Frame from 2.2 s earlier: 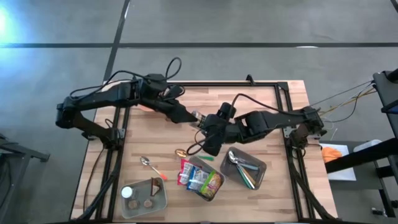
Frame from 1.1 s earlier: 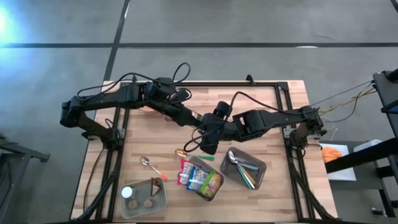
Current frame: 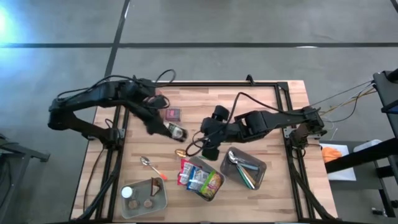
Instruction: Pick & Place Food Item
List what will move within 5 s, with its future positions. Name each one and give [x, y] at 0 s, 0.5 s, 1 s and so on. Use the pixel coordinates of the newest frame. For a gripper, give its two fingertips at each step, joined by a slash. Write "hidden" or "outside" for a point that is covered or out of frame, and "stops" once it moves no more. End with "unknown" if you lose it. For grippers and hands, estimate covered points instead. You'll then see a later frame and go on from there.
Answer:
spice jar with tan lid: [176, 131] [170, 123] [155, 146] [145, 171] [142, 183] [143, 185] hidden hidden hidden hidden hidden
robot's left gripper: [170, 129]/[173, 134] [163, 122]/[167, 127] [146, 140]/[148, 148] [137, 160]/[135, 173] [135, 176]/[132, 189] [133, 178]/[132, 191] [136, 181]/[137, 194] [137, 180]/[139, 192] [138, 181]/[139, 193] [139, 180]/[140, 192] [140, 179]/[141, 195]
robot's right gripper: [199, 138]/[203, 125] [197, 139]/[202, 123] [203, 139]/[208, 124] [208, 139]/[213, 124] [210, 141]/[214, 126] stops

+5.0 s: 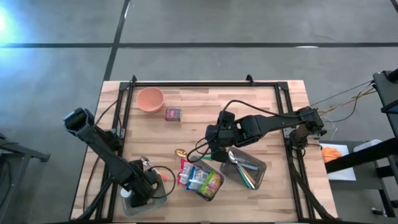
robot's left gripper: [140, 179]/[141, 195] [139, 178]/[140, 196] [136, 178]/[137, 196] [138, 161]/[138, 176] [151, 149]/[146, 160] [153, 157]/[146, 167] [156, 163]/[150, 174] [158, 166]/[152, 175] [154, 167]/[150, 175] [155, 167]/[151, 173] [154, 163]/[149, 168]

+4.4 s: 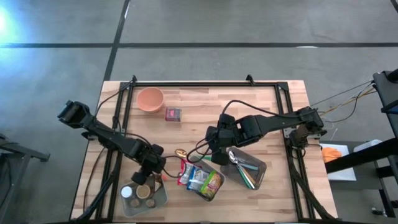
silver spoon with orange handle: [154, 168] [153, 168] [153, 168] [153, 168] [153, 168] [153, 168] [154, 166] [159, 161] [169, 154] [177, 152] [188, 144]
robot's left gripper: [155, 168]/[151, 174] [154, 164]/[149, 169] [151, 163]/[146, 167] [151, 163]/[146, 168] [151, 163]/[147, 168] [151, 165]/[150, 166] [149, 165]/[149, 165] [151, 162]/[151, 162] [159, 157]/[159, 157] [169, 158]/[169, 158] [185, 150]/[185, 150]

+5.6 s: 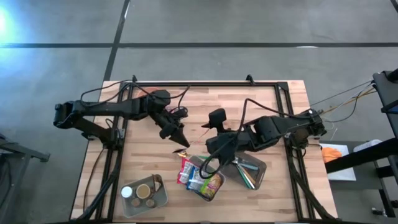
silver spoon with orange handle: [191, 141] [192, 141] [191, 142] [190, 145] [193, 147] [208, 144] [226, 147] [237, 159] [241, 167] stops
robot's left gripper: [188, 147]/[188, 147] [189, 145]/[189, 145] [189, 145]/[189, 145] [189, 144]/[189, 144] [193, 138]/[191, 138] [188, 117]/[181, 121] [182, 112]/[177, 117] [183, 108]/[178, 114] stops
robot's right gripper: [206, 142]/[203, 126] [205, 143]/[200, 129] [203, 136]/[202, 133] [203, 135]/[203, 135] [203, 146]/[203, 146] [218, 146]/[218, 146] [234, 152]/[234, 152] [241, 164]/[241, 164] [245, 173]/[245, 173] stops

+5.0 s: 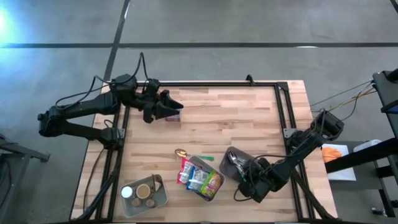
robot's left gripper: [183, 107]/[179, 113] [183, 108]/[180, 113] [183, 108]/[180, 114] [183, 108]/[180, 114] [183, 112]/[180, 117] [183, 105]/[182, 110] [183, 95]/[184, 97] [182, 93]/[184, 94] [182, 96]/[184, 98] stops
robot's right gripper: [245, 175]/[245, 175] [243, 177]/[245, 174] [242, 182]/[247, 173] [239, 167]/[245, 156] [224, 149]/[227, 139] [220, 144]/[220, 133] [215, 147]/[212, 137] [210, 155]/[207, 145] [208, 158]/[204, 149] [203, 165]/[198, 156] [198, 168]/[193, 159]

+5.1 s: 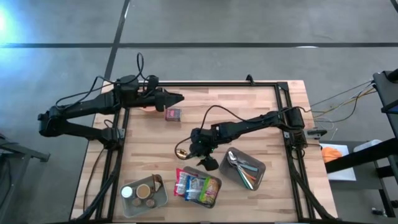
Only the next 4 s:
gold spoon with green handle: [193, 156] [193, 155] [193, 155] [195, 154] [197, 146] [210, 134] [236, 150] [240, 161] [242, 165]
robot's right gripper: [197, 166]/[193, 156] [197, 161]/[194, 151] [196, 159]/[194, 154] [197, 155]/[197, 155] [198, 147]/[198, 147] [209, 136]/[209, 136] [237, 150]/[237, 150] [241, 164]/[241, 164] [242, 169]/[242, 169]

